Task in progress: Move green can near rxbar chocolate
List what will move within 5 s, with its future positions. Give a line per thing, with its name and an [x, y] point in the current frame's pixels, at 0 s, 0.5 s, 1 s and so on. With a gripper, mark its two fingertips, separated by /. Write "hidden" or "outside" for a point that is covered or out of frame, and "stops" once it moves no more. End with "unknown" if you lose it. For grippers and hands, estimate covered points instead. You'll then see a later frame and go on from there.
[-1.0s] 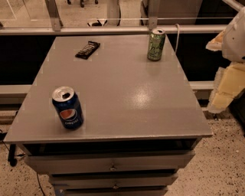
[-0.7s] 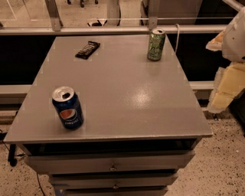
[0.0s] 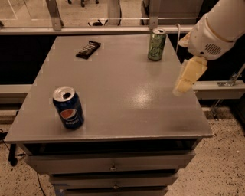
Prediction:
green can: [157, 45] [157, 45] [156, 45] [156, 45] [156, 45] [156, 44] [156, 42] [140, 41] [115, 39] [114, 37] [110, 30]
robot gripper with yellow fingers: [176, 93]/[179, 43] [166, 77]/[177, 37] [162, 64]/[180, 34] [156, 57]/[176, 32] [152, 52]/[173, 31] [150, 48]/[164, 33] [150, 44]/[158, 35] [136, 42]/[143, 33] [111, 40]/[118, 29] [109, 38]/[116, 27] [105, 32]/[112, 22]

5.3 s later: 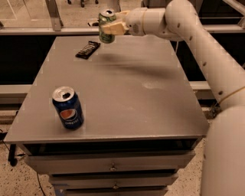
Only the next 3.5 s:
green can: [107, 26] [98, 29] [93, 34] [95, 39] [97, 42] stops
robot gripper with yellow fingers: [102, 28]/[109, 18] [94, 31]/[101, 20] [88, 36]/[95, 24] [90, 41]/[97, 30] [92, 43]/[100, 32] [92, 42]/[100, 32] [92, 45]/[103, 30] [90, 49]/[107, 28]

